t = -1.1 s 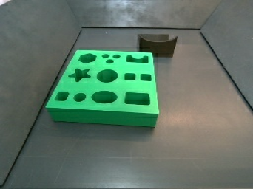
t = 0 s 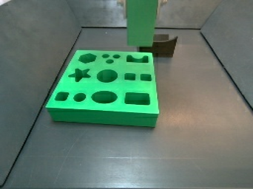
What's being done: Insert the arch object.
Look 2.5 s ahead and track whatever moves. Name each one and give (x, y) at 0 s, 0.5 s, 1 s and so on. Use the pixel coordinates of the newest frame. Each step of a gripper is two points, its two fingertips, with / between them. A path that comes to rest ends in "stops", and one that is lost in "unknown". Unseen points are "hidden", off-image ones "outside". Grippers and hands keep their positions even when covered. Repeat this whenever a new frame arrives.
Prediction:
green arch block: (141, 21) (142, 37) (141, 43) (139, 48) (137, 53) (136, 56)
robot gripper: (125, 18)/(158, 19) (128, 34)/(157, 35) (128, 41)/(155, 42) (126, 47)/(153, 47) (125, 52)/(151, 52) (124, 55)/(150, 55)

